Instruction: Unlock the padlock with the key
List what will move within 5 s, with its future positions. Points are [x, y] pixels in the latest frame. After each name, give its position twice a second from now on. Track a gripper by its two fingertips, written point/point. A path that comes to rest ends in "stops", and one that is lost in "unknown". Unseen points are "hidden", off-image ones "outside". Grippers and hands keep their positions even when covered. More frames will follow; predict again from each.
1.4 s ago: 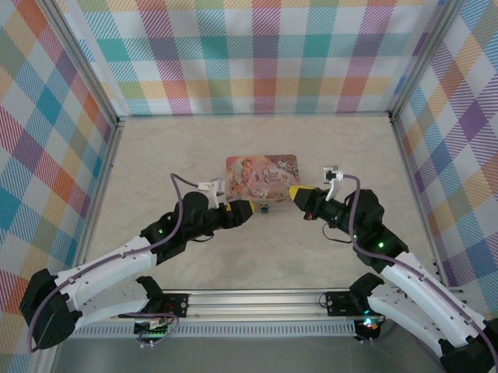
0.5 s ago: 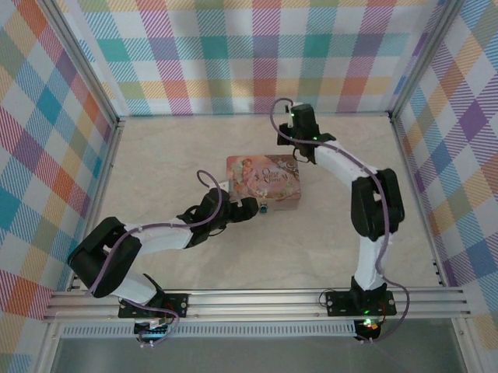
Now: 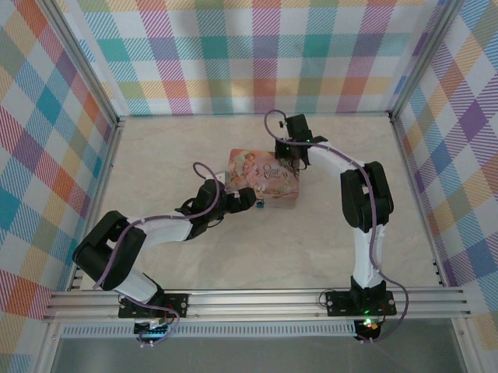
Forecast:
small teal padlock: [260, 203] [260, 203] [260, 204] [262, 204] [267, 204] [272, 204] [262, 206] [259, 207] [266, 207] [270, 206] [273, 208]
robot's left gripper: [231, 198]/[252, 193] [233, 212]/[255, 213] [247, 209]/[269, 215] [256, 207]/[274, 212] [268, 208]/[282, 213] [274, 209]/[286, 215] [255, 208]/[273, 214] [251, 206]/[271, 212] [264, 209]/[281, 215] [267, 208]/[282, 213] [271, 211]/[285, 216]

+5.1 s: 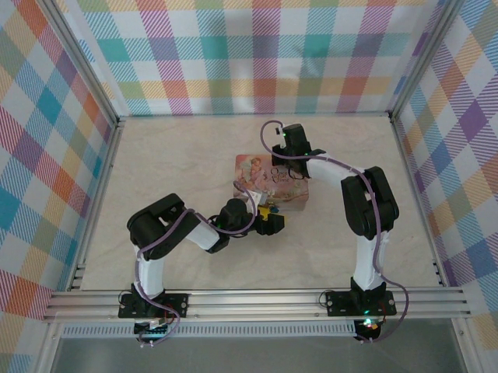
pink illustrated tin box: [272, 182] [267, 182] [263, 183] [258, 183] [258, 183] [258, 183] [258, 184] [254, 185] [256, 180] [258, 177] [258, 177]
small teal padlock: [273, 208] [267, 207] [260, 207] [252, 205] [249, 204] [249, 205] [252, 206] [256, 207] [259, 202] [262, 198] [263, 198]
small silver key: hidden hidden hidden hidden hidden hidden hidden hidden hidden [302, 178] [300, 196]
robot's left gripper: [271, 211]/[285, 217] [276, 211]/[288, 216] [266, 210]/[277, 214] [255, 210]/[265, 212] [252, 208]/[258, 209] [251, 210]/[253, 210] [252, 214]/[254, 214] [258, 218]/[260, 218] [262, 211]/[264, 211] [266, 205]/[268, 204] [266, 206]/[268, 205]
robot's right gripper: [276, 152]/[276, 152] [276, 152]/[277, 152] [275, 154]/[276, 154] [274, 156]/[274, 156] [280, 155]/[280, 155] [283, 162]/[283, 162] [305, 170]/[305, 171] [292, 167]/[292, 167] [297, 168]/[297, 168] [306, 182]/[307, 182] [305, 198]/[305, 198]

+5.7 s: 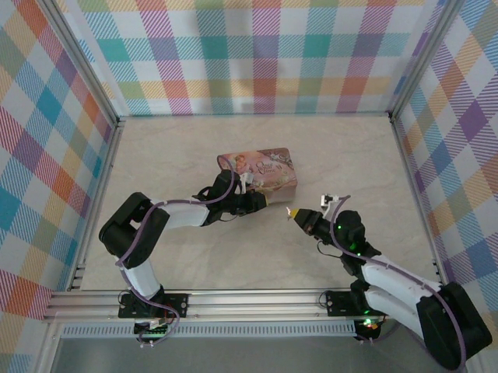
pink illustrated tin box: [258, 177] [259, 176] [259, 175] [259, 174] [260, 173] [260, 173] [260, 171] [260, 169] [259, 167] stops
small teal padlock: [263, 197] [264, 196] [265, 194] [265, 192] [266, 191] [267, 190] [267, 189] [266, 187] [266, 185] stops
small silver key: [289, 211] [279, 212] [270, 210] [269, 208] [269, 207] [269, 205] [269, 203] [269, 200] [269, 196] [269, 191] [269, 190]
robot's left gripper: [266, 204]/[268, 203] [267, 202]/[269, 201] [267, 200]/[269, 199] [267, 197]/[269, 196] [267, 196]/[269, 195] [268, 195]/[270, 194] [268, 194]/[270, 193] [268, 192]/[270, 190] [268, 189]/[270, 188] stops
robot's right gripper: [292, 211]/[292, 212] [281, 215]/[282, 215] [272, 208]/[272, 208] [271, 208]/[271, 208] [272, 206]/[272, 207] [271, 205]/[272, 205] [272, 203]/[272, 203] [272, 200]/[272, 200] [272, 196]/[272, 196] [270, 192]/[270, 192] [276, 190]/[277, 190]

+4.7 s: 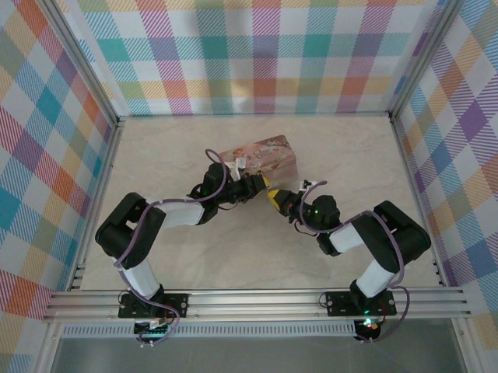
pink illustrated tin box: [258, 165] [257, 164] [256, 164] [254, 163] [251, 161] [250, 160] [249, 159] [248, 159] [251, 167] [254, 174] [254, 175]
small teal padlock: [265, 182] [265, 182] [264, 182] [262, 180] [260, 178] [259, 176] [258, 176] [257, 174] [259, 185] [260, 193] [259, 195]
small silver key: [269, 190] [269, 190] [269, 191] [266, 190] [264, 187] [262, 185] [261, 182] [260, 180] [261, 192] [263, 202] hidden
robot's left gripper: [268, 185]/[269, 184] [269, 186]/[270, 185] [267, 185]/[269, 184] [266, 184]/[267, 183] [264, 181]/[265, 180] [262, 180]/[263, 179] [261, 179]/[262, 178] [261, 179]/[262, 178] [262, 190]/[263, 189] [262, 196]/[264, 195] [262, 198]/[263, 197]
robot's right gripper: [271, 192]/[271, 192] [277, 190]/[277, 190] [274, 190]/[274, 190] [269, 191]/[269, 191] [267, 187]/[267, 187] [266, 185]/[266, 186] [264, 183]/[264, 183] [263, 181]/[263, 181] [266, 191]/[266, 194] [276, 203]/[279, 208] [271, 218]/[281, 217]

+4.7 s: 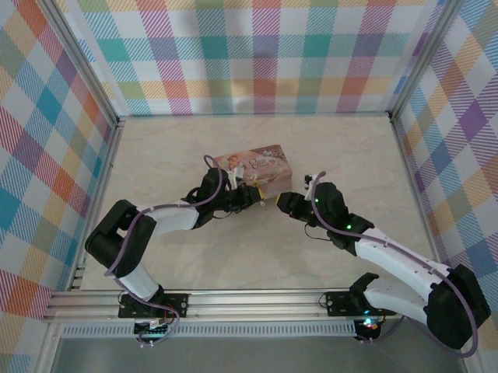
pink illustrated tin box: [254, 175] [254, 176] [254, 176] [254, 177] [253, 178] [252, 178] [252, 179] [252, 178] [249, 180] [248, 184] [247, 185]
robot's left gripper: [262, 197]/[263, 196] [261, 199]/[263, 198] [262, 198]/[263, 197] [262, 199]/[263, 198] [260, 199]/[261, 198] [260, 199]/[261, 198] [260, 199]/[261, 198] [260, 199]/[261, 198] [257, 202]/[261, 199] [246, 217]/[254, 212] [232, 211]/[241, 206]
robot's right gripper: [277, 199]/[284, 201] [265, 218]/[276, 215] [258, 211]/[269, 206] [256, 208]/[265, 204] [259, 207]/[259, 206] [254, 211]/[266, 205] [255, 213]/[266, 207] [258, 206]/[260, 205] [257, 208]/[257, 208] [254, 224]/[255, 224] [254, 225]/[255, 225]

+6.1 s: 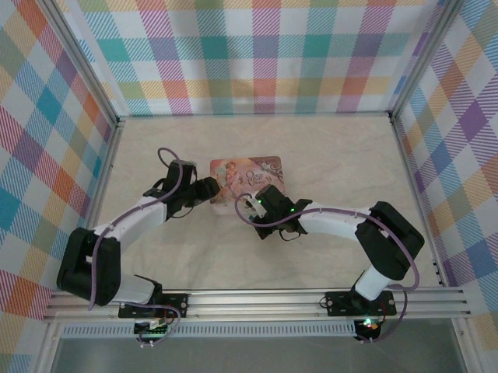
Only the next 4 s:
robot's left gripper: [203, 194]/[215, 187] [210, 186]/[219, 181] [211, 186]/[220, 181] [212, 185]/[221, 180] stops
robot's right gripper: [257, 223]/[257, 223] [259, 222]/[259, 222] [260, 220]/[260, 220] [258, 219]/[258, 219] [256, 214]/[256, 214] [254, 211]/[254, 211] [251, 209]/[251, 209] [250, 210]/[250, 210] [245, 205]/[245, 204]

